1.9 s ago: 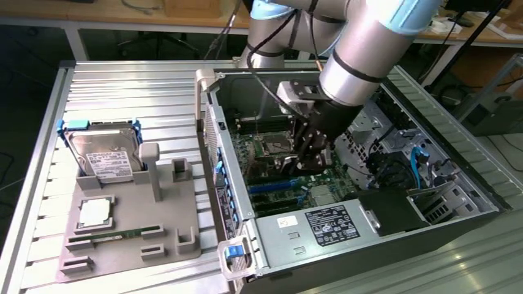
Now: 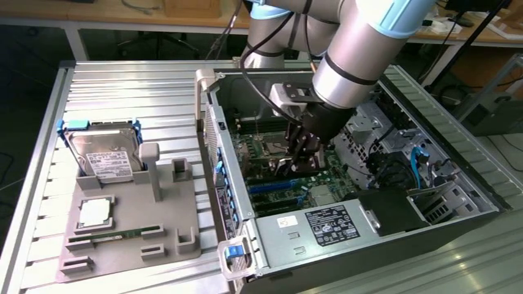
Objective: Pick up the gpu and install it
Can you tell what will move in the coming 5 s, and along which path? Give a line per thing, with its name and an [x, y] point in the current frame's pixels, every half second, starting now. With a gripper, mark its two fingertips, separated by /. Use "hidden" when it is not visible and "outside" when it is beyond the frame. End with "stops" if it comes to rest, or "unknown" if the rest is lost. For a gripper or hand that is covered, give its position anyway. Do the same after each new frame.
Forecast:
small black graphics card: [294, 171] [292, 173] [291, 174] [289, 175] [288, 176] [287, 177] stops
gripper: [286, 164]/[289, 172] [284, 166]/[286, 174] [282, 168]/[285, 176] [281, 170]/[283, 178] [280, 171]/[283, 178] [279, 171]/[282, 179] [278, 172]/[280, 179] stops

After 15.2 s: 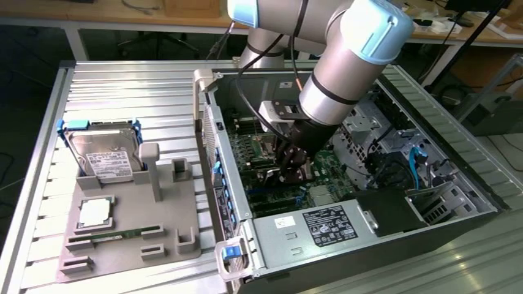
gripper: [273, 175]/[275, 183] [272, 176]/[275, 184] [272, 176]/[275, 184] [272, 176]/[275, 184] [271, 178]/[274, 185] [271, 178]/[273, 185] [272, 167]/[277, 183] [274, 154]/[283, 178] [275, 149]/[285, 176] stops

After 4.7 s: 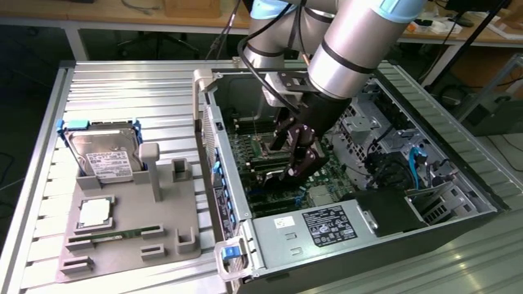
gripper: [275, 149]/[285, 176] [275, 149]/[285, 176] [275, 149]/[285, 176] [275, 149]/[285, 176] [275, 149]/[285, 176] [275, 151]/[284, 175] [277, 156]/[282, 170] [285, 162]/[286, 165] stops

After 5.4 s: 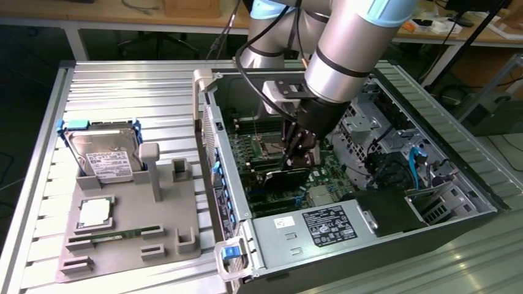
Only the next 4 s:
gripper: [285, 166]/[285, 167] [284, 169]/[284, 169] [283, 171]/[283, 171] [284, 167]/[284, 167] [275, 161]/[275, 161] [261, 163]/[261, 163] [247, 165]/[247, 165] [239, 164]/[239, 164] [234, 164]/[234, 164]

